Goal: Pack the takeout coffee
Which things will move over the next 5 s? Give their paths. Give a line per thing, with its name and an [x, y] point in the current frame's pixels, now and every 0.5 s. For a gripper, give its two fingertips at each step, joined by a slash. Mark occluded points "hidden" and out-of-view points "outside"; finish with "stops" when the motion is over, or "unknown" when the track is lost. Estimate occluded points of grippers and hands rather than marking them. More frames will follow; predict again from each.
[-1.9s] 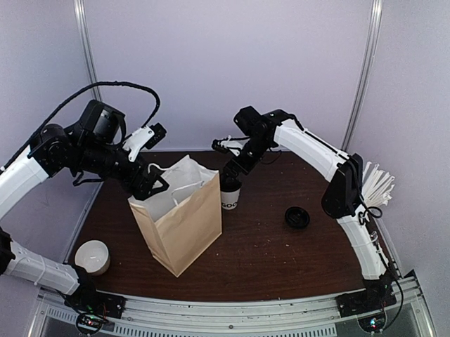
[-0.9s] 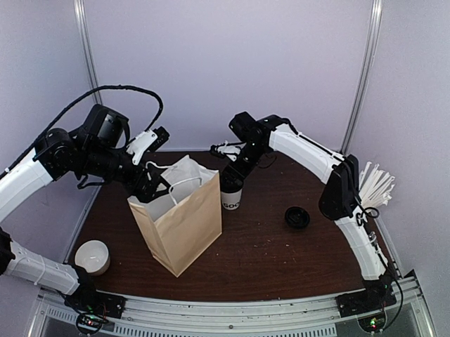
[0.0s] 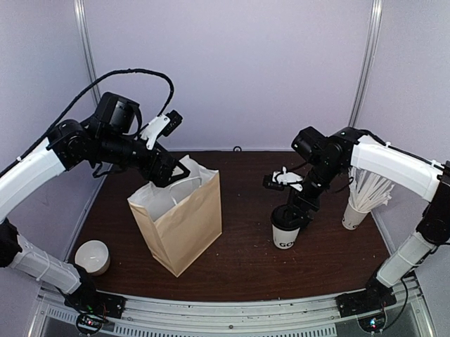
white coffee cup with black lid: [285, 227] [288, 238] [292, 243] [292, 244] [292, 244] [292, 244] [292, 244] [293, 244] [292, 239] [281, 220] [268, 164]
robot's left gripper: [169, 156]/[188, 173] [163, 151]/[183, 167] [164, 155]/[182, 173] [165, 157]/[182, 175] [163, 157]/[181, 175] [160, 158]/[178, 178] [160, 158]/[178, 178] [160, 158]/[178, 178] [133, 140]/[156, 158] [137, 170]/[158, 185] [158, 181]/[164, 184]
robot's right gripper: [286, 225]/[288, 206] [291, 237]/[289, 216] [294, 245]/[290, 221] [307, 244]/[297, 218] [304, 244]/[289, 220] [303, 247]/[288, 223] [304, 248]/[289, 224] [302, 248]/[290, 227] [300, 242]/[290, 222] [291, 219]/[286, 197] [283, 162]/[285, 141]

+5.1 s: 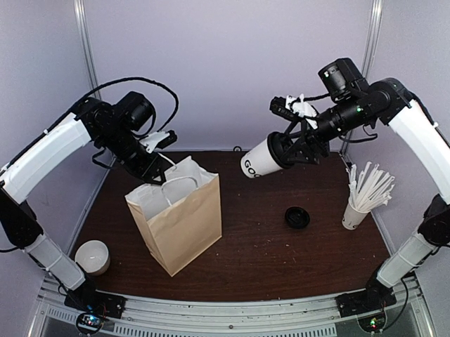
brown paper bag: [178, 216] [203, 195] [223, 187] [236, 193] [242, 196] [243, 195] [251, 208] [245, 202] [252, 210] [254, 213] [254, 215]
white coffee cup with black lid: [266, 157] [254, 100] [270, 112] [271, 134] [272, 152] [272, 169] [272, 199] [265, 192] [271, 206] [272, 211] [270, 211]
cardboard cup carrier: hidden hidden hidden hidden hidden [243, 204] [247, 209] [244, 207] [245, 211] stops
robot's left gripper: [159, 181]/[164, 184] [190, 162]/[190, 162] [210, 154]/[210, 154] [225, 160]/[225, 160] [232, 156]/[240, 161] [227, 138]/[238, 145] [212, 136]/[223, 146] [213, 162]/[226, 170] [223, 163]/[235, 169] [229, 172]/[240, 177] [232, 178]/[242, 181]
robot's right gripper: [282, 159]/[285, 137] [273, 106]/[280, 86] [284, 118]/[290, 96] [289, 143]/[290, 118] [285, 158]/[284, 133] [285, 171]/[282, 146] [286, 203]/[276, 177] [275, 195]/[269, 169] [285, 211]/[276, 186] [287, 221]/[276, 197] [282, 222]/[273, 198]

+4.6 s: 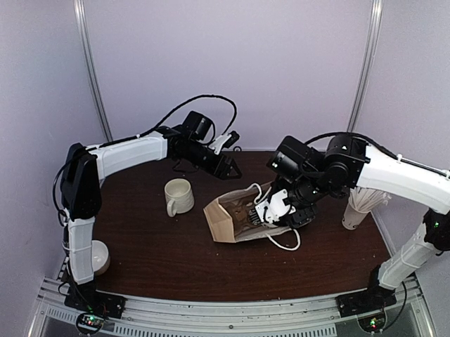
brown paper bag: [254, 213] [254, 215] [254, 218] [255, 220] [254, 218] [252, 214] [250, 206] [246, 204] [245, 212] [243, 213] [241, 212]
white coffee cup with black lid: [272, 211] [269, 211] [266, 210] [263, 210] [261, 210] [260, 211] hidden [255, 209] [253, 216] stops
robot's left gripper: [230, 173]/[241, 177] [232, 178]/[242, 181] [235, 180]/[245, 182] [243, 187]/[252, 191] [245, 188]/[253, 193] [245, 189]/[252, 194] [238, 181]/[248, 187] [220, 162]/[231, 165] [219, 158]/[230, 161] [219, 154]/[230, 157] [210, 148]/[221, 153]
robot's right gripper: [287, 221]/[276, 196] [282, 224]/[273, 200] [278, 223]/[270, 199] [274, 220]/[268, 197] [274, 219]/[269, 196] [271, 221]/[265, 198] [266, 218]/[261, 196] [262, 215]/[258, 194] [261, 221]/[258, 203] [258, 221]/[258, 202] [254, 221]/[256, 202]

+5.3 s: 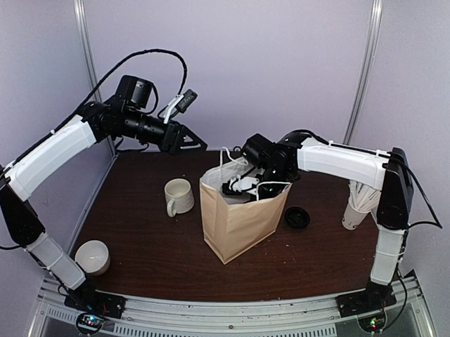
brown paper bag: [242, 209] [245, 206] [246, 208] [238, 204] [244, 209] [244, 212] [252, 214] [253, 214] [251, 210] [247, 205] [243, 199]
robot's left gripper: [198, 143]/[206, 148] [211, 165]/[217, 173] [217, 151]/[224, 159] [219, 144]/[226, 152] [223, 155]/[229, 161] [216, 157]/[224, 164] [213, 154]/[221, 163] [222, 166]/[231, 174] [217, 164]/[227, 175] [235, 162]/[236, 163] [232, 145]/[232, 145]
robot's right gripper: [253, 220]/[256, 201] [250, 219]/[256, 194] [250, 220]/[255, 195] [247, 213]/[252, 188] [247, 210]/[251, 187] [245, 200]/[245, 179] [267, 174]/[261, 152] [284, 163]/[279, 143] [290, 160]/[288, 142] [291, 161]/[291, 142] [290, 160]/[291, 141]

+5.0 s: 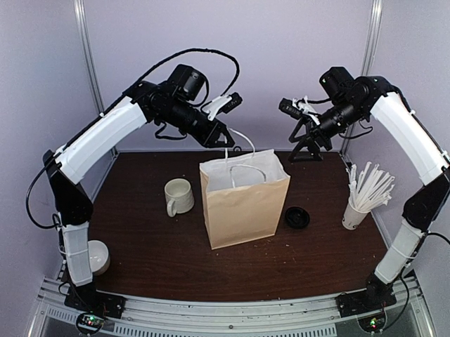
brown paper bag: [243, 199] [249, 214] [256, 229] [261, 245] [258, 229] [243, 200] stops
white coffee cup with black lid: hidden hidden hidden [266, 234] [264, 223] hidden hidden hidden hidden hidden hidden
robot's left gripper: [233, 145]/[233, 145] [244, 164]/[244, 164] [251, 198]/[251, 199] [257, 236]/[257, 237] [253, 211]/[253, 212] [229, 165]/[236, 174] [202, 141]/[220, 163] [151, 138]/[177, 154] [149, 131]/[176, 146] stops
robot's right gripper: [290, 160]/[291, 141] [290, 160]/[293, 141] [295, 155]/[301, 138] [295, 169]/[300, 153] [299, 165]/[303, 148] [303, 165]/[308, 147] [315, 163]/[323, 147] [340, 163]/[352, 154] [359, 169]/[367, 166] [358, 172]/[365, 170] [361, 171]/[361, 171]

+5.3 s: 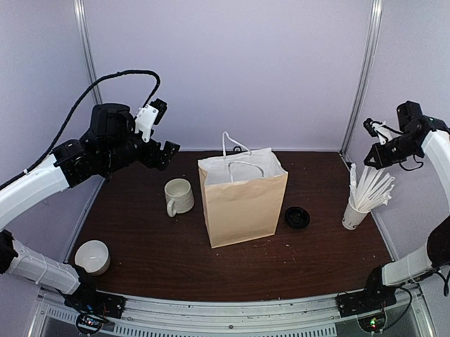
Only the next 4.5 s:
white wrapped straw: [360, 192] [364, 181] [368, 172] [370, 156] [338, 118] [291, 135] [251, 166] hidden hidden hidden
robot's left gripper: [152, 133]/[178, 147] [153, 134]/[179, 149] [153, 134]/[179, 149] [158, 139]/[183, 155] [155, 137]/[180, 153] [151, 134]/[176, 150] [150, 134]/[175, 151] [151, 135]/[176, 152] [150, 135]/[175, 152] [128, 129]/[156, 141]
robot's right gripper: [366, 162]/[366, 162] [374, 149]/[374, 149] [373, 152]/[373, 152] [386, 127]/[386, 127] [364, 90]/[364, 90] [319, 98]/[319, 98] [254, 142]/[254, 142] [237, 161]/[241, 149] [287, 146]/[292, 129] [335, 124]/[358, 118]

